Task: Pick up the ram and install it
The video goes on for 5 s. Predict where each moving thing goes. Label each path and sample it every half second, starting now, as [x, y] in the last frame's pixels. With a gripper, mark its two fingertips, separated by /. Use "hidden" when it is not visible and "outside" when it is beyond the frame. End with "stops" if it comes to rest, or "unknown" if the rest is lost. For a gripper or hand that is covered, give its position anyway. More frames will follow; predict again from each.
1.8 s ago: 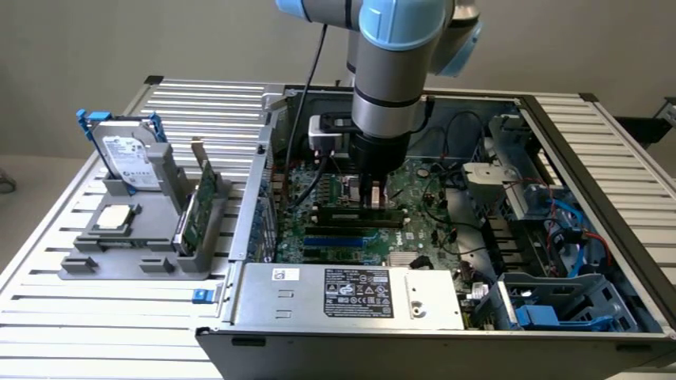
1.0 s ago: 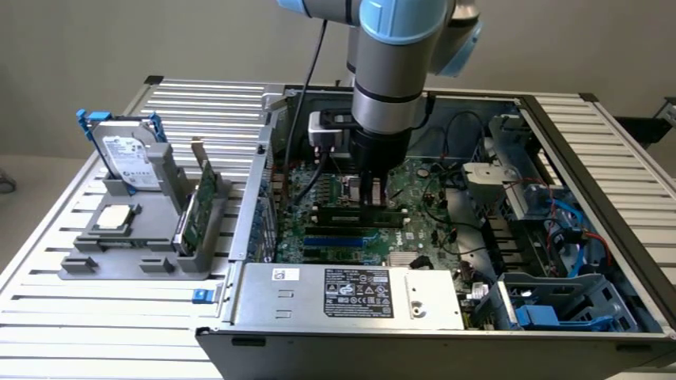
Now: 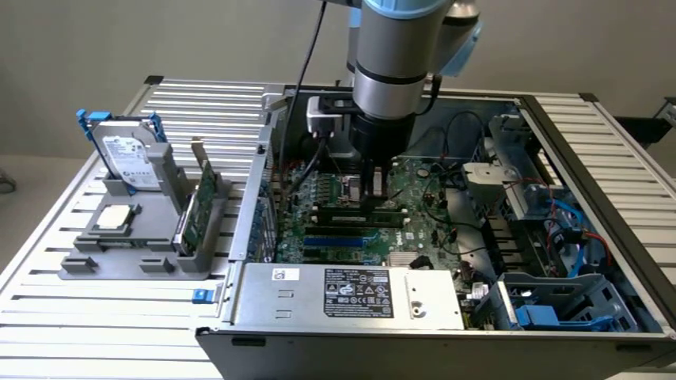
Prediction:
gripper: [366, 198]/[367, 211] [366, 201]/[366, 202] [366, 201]/[366, 201] [366, 201]/[366, 201] [366, 201]/[366, 201] [363, 202]/[363, 202] [356, 202]/[356, 203] [354, 202]/[354, 202] [354, 204]/[354, 204] stops

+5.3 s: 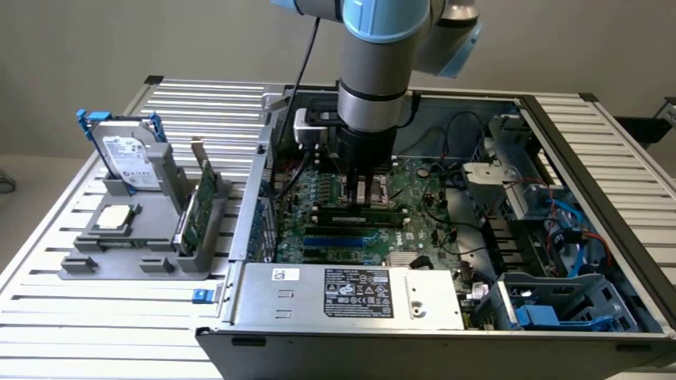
gripper: [353, 210]/[353, 210] [353, 211]/[353, 211] [353, 206]/[353, 206] [359, 199]/[359, 199] [372, 196]/[372, 196] stops

